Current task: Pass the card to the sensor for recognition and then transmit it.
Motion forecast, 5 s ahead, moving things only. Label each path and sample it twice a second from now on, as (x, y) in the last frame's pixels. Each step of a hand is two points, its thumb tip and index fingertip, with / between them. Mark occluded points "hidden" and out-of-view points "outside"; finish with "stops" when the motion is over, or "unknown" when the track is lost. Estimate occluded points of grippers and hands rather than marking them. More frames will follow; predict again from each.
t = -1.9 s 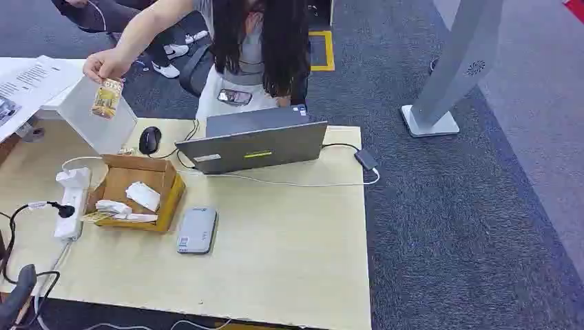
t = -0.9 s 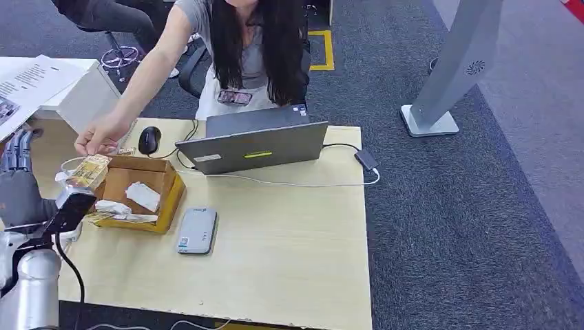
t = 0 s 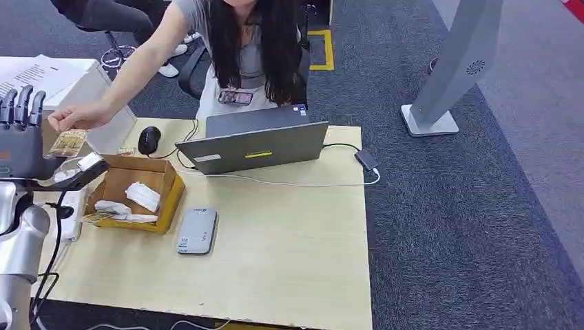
yellow printed card: (68, 142) (65, 129) (73, 135) (106, 153) (163, 176) (186, 192) (191, 202) (191, 201) (180, 174) (157, 136) (130, 101)
robot hand: (67, 159)/(42, 92) (54, 135)/(49, 117) (61, 138)/(60, 129) (97, 156)/(99, 148) (154, 179)/(155, 172) (179, 195)/(180, 186) (185, 205)/(185, 195) (187, 204)/(185, 193) (175, 176)/(174, 167) (150, 138)/(150, 129) (122, 103)/(120, 93)
human hand on the left: (62, 129)/(58, 131) (59, 125)/(61, 133) (127, 126)/(123, 132) (157, 134)/(146, 138) stops
human hand on the right: outside outside outside outside (263, 111)/(267, 119) (248, 109)/(253, 118) (247, 109)/(252, 118) (246, 109)/(252, 118) (246, 109)/(252, 118) (212, 104)/(215, 102) (154, 95)/(152, 76)

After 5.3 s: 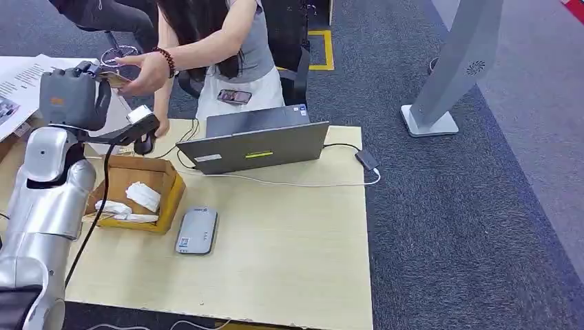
yellow printed card: (113, 79) (132, 105) (152, 130) (167, 150) stops
robot hand: (105, 81)/(102, 71) (121, 113)/(115, 88) (137, 146)/(127, 106) (151, 181)/(139, 129) (156, 227)/(148, 177) (150, 254)/(145, 204) (130, 253)/(121, 201) (132, 236)/(120, 186) (133, 232)/(120, 182) (134, 234)/(121, 185) (134, 238)/(122, 188)
human hand on the left: (157, 135)/(144, 139) (156, 135)/(144, 139) (156, 135)/(143, 139) (155, 135)/(142, 139) (156, 135)/(143, 139) (156, 135)/(142, 139) (156, 135)/(141, 139) (158, 117)/(136, 123) outside outside outside
human hand on the right: (120, 90)/(115, 60) (156, 89)/(152, 74) (193, 88)/(189, 87) (230, 87)/(228, 97) (272, 86)/(275, 96) (296, 84)/(300, 94) (291, 81)/(294, 93) stops

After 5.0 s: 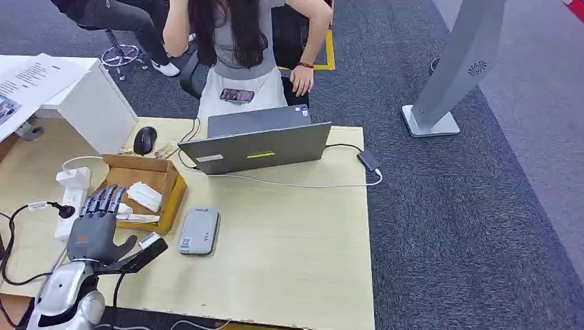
yellow printed card: hidden hidden (97, 217) (114, 220) (126, 222) (131, 215) (131, 197) (130, 183) (128, 148) (126, 95) (129, 86)
robot hand: (134, 238)/(122, 188) (134, 239)/(122, 189) (131, 233)/(127, 206) (126, 226)/(128, 216) (125, 223)/(126, 216) (124, 213)/(127, 206) (122, 194)/(125, 186) (120, 181)/(122, 172) (118, 144)/(119, 137) (115, 86)/(113, 80) (116, 75)/(114, 67)
human hand on the right: (291, 81)/(294, 93) (291, 81)/(294, 93) (291, 81)/(294, 93) (291, 81)/(294, 93) (291, 81)/(294, 93) (273, 84)/(274, 95) (211, 95)/(210, 107) (155, 92)/(151, 102) (156, 55)/(149, 62) (162, 44)/(153, 47) (139, 89)/(126, 72)

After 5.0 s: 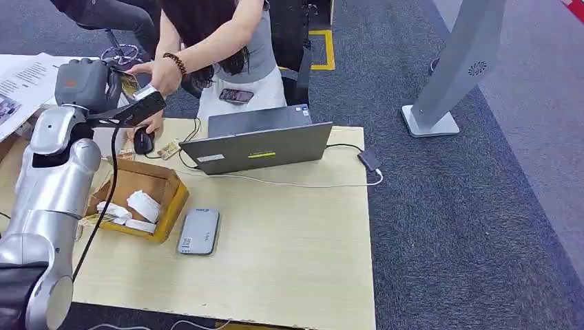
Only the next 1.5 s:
yellow printed card: (129, 86) (139, 92) (150, 97) (158, 102)
robot hand: (116, 75)/(114, 67) (121, 91)/(116, 64) (127, 108)/(118, 62) (131, 121)/(120, 60)
human hand on the right: (139, 89)/(126, 72) (147, 98)/(135, 77) (154, 108)/(144, 82) (161, 115)/(151, 86)

